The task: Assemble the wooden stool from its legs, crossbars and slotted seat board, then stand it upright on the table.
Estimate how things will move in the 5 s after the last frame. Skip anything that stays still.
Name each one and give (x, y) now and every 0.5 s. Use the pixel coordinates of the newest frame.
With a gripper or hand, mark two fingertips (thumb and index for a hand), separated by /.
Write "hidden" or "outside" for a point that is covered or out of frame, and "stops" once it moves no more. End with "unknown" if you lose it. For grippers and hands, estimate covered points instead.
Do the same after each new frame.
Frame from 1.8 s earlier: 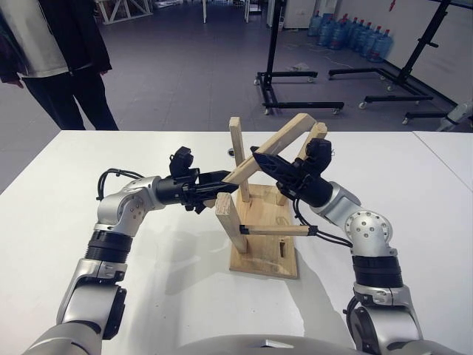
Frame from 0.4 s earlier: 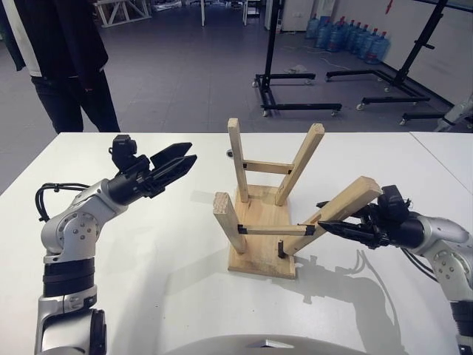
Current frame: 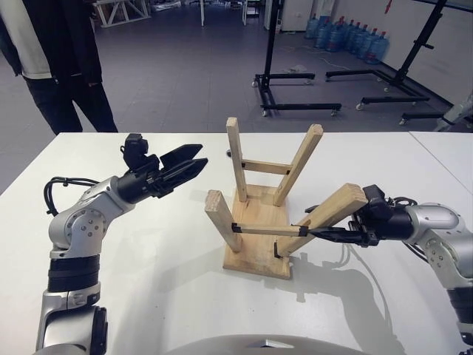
wooden stool: (264, 203) (259, 200) (256, 199) (255, 200) (255, 200) (255, 200) (254, 195) (252, 187) (251, 186) (251, 189) (254, 188)
wooden stool leg: (321, 220) (315, 220) (310, 220) (309, 219) (310, 218) (310, 217) (308, 204) (304, 182) (303, 182) (304, 187) (307, 183)
left gripper: (202, 146)/(208, 159) (205, 148)/(212, 162) (217, 152)/(223, 168) (226, 160)/(234, 175) (217, 159)/(225, 174) (203, 229)/(211, 251) (223, 247)/(231, 270) (232, 236)/(240, 259) (230, 229)/(239, 250) (234, 231)/(244, 251) (240, 229)/(249, 248)
right gripper: (308, 231)/(305, 211) (301, 233)/(299, 212) (296, 233)/(294, 211) (295, 235)/(293, 213) (300, 256)/(298, 230) (291, 275)/(297, 252) (282, 257)/(293, 239) (292, 221)/(308, 207) (307, 163)/(332, 146) (309, 83)/(349, 49) (275, 159)/(291, 134)
hand on the left: outside (18, 93)/(13, 91) (20, 94)/(15, 92) (24, 93)/(18, 90) (25, 89)/(19, 87) stops
hand on the right: (89, 86)/(93, 85) (94, 77)/(97, 75) (95, 75)/(98, 75) (100, 77)/(103, 75) stops

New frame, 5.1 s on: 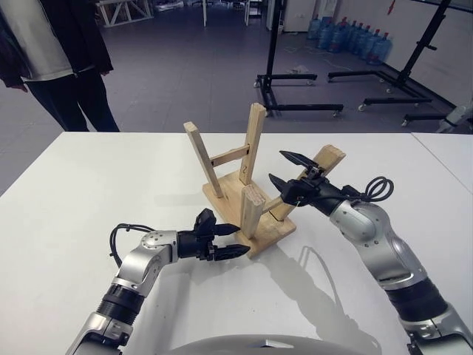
wooden stool: (255, 188) (256, 188) (256, 187) (255, 186) (253, 185) (251, 183) (248, 181) (246, 177) (241, 178) (234, 181) (234, 181)
wooden stool leg: (308, 183) (309, 183) (309, 181) (308, 180) (304, 180) (300, 180) (296, 179) (291, 178) (268, 187) (231, 203) (231, 203)
left gripper: (241, 229)/(251, 248) (236, 214)/(248, 236) (237, 193)/(256, 220) (253, 181)/(276, 209) (258, 170)/(279, 198) (252, 162)/(272, 190) (244, 158)/(265, 185) (229, 166)/(249, 189) (207, 173)/(228, 192) (186, 175)/(207, 192) (188, 182)/(207, 199)
right gripper: (268, 174)/(279, 151) (297, 135)/(322, 112) (346, 84)/(388, 64) (344, 109)/(374, 97) (326, 122)/(352, 109) (321, 122)/(349, 107) (317, 122)/(344, 106) (317, 114)/(346, 96) (291, 144)/(312, 122) (244, 203)/(252, 176) (253, 200)/(261, 177)
hand on the right: (103, 75)/(106, 74) (105, 76)/(108, 75) (102, 74)/(105, 73) (96, 75)/(99, 74) (81, 92)/(84, 91) outside outside outside outside outside outside

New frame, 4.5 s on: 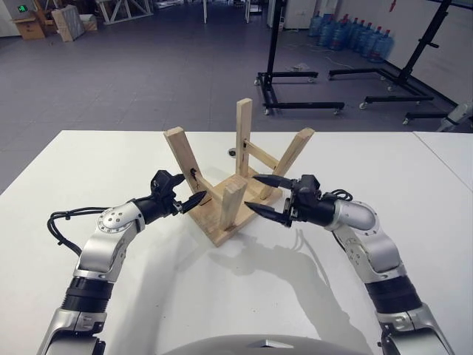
wooden stool: (234, 181) (234, 181) (234, 181) (233, 183) (230, 188) (230, 189) (231, 189) (232, 191) (238, 213) (243, 236) (245, 230)
wooden stool leg: (231, 203) (231, 203) (230, 203) (220, 202) (183, 201) (181, 199) (183, 199) (183, 201) (189, 206) (195, 211) (200, 201)
left gripper: (186, 175)/(207, 192) (188, 182)/(207, 199) (189, 189)/(206, 206) (187, 196)/(203, 214) (178, 202)/(191, 220) (187, 202)/(200, 222) (196, 210)/(205, 230) (202, 214)/(208, 226) (210, 229)/(216, 236) (218, 243)/(224, 246) (206, 226)/(212, 228)
right gripper: (244, 203)/(252, 176) (253, 200)/(261, 177) (262, 197)/(270, 178) (268, 201)/(276, 185) (262, 229)/(271, 209) (264, 234)/(273, 213) (262, 232)/(272, 213) (259, 225)/(269, 214) (268, 230)/(276, 222) (277, 234)/(284, 230) (287, 228)/(293, 226)

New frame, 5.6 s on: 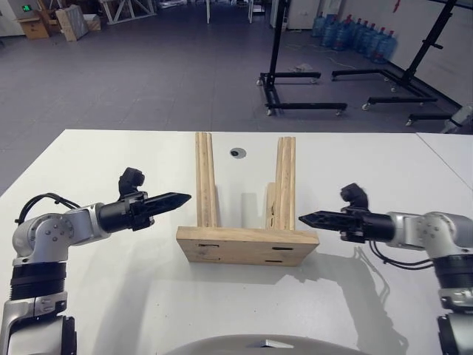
wooden stool: (246, 215) (244, 216) (245, 216) (245, 216) (244, 217) (243, 219) (247, 217) (258, 211) (277, 215) (278, 211) (272, 209)
wooden stool leg: (205, 183) (203, 184) (204, 184) (204, 184) (203, 185) (201, 187) (202, 183) (208, 168) hidden hidden hidden
left gripper: (186, 195)/(191, 197) (167, 196)/(176, 207) (164, 224)/(170, 249) (178, 240)/(182, 271) (186, 242)/(191, 269) (189, 247)/(196, 267) (190, 244)/(198, 259) (188, 229)/(194, 241) (201, 219)/(208, 222) (196, 212)/(204, 213) (193, 220)/(196, 231)
right gripper: (299, 218)/(305, 217) (316, 219)/(318, 213) (320, 239)/(324, 224) (304, 259)/(312, 236) (292, 262)/(302, 240) (289, 260)/(301, 242) (298, 255)/(309, 239) (326, 244)/(331, 231) (363, 234)/(366, 232) (367, 217)/(370, 222) (353, 217)/(359, 223)

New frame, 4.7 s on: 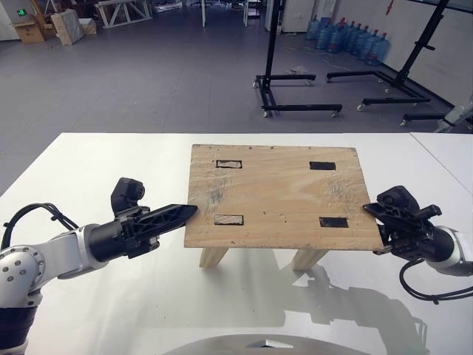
wooden stool: (275, 207) (270, 211) (266, 214) (261, 218) (258, 190) (256, 162) (254, 142) stops
left gripper: (191, 207)/(198, 208) (194, 229)/(194, 246) (197, 251)/(191, 284) (200, 273)/(187, 322) (213, 237)/(212, 269) (226, 201)/(236, 216) (236, 178)/(255, 185) (187, 129)/(229, 147) (163, 154)/(205, 160) (168, 154)/(207, 160) (169, 154)/(203, 159)
right gripper: (363, 206)/(367, 214) (347, 223)/(353, 230) (330, 240)/(339, 245) (314, 257)/(325, 261) (298, 237)/(305, 236) (281, 216)/(285, 211) (271, 194)/(276, 185) (299, 149)/(323, 143) (308, 158)/(342, 155) (300, 161)/(337, 155) (298, 161)/(334, 154)

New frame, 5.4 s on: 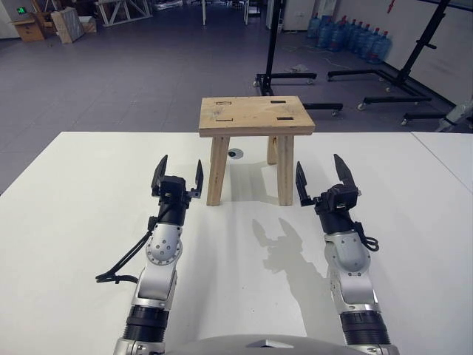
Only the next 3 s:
left gripper: (167, 154)/(200, 159) (163, 155)/(196, 158) (165, 152)/(197, 155) (166, 154)/(198, 156) (165, 153)/(197, 156) (162, 148)/(193, 152) (162, 138)/(193, 144)
right gripper: (298, 160)/(335, 154) (311, 152)/(341, 156) (321, 166)/(346, 177) (310, 162)/(339, 165) (302, 159)/(333, 157) stops

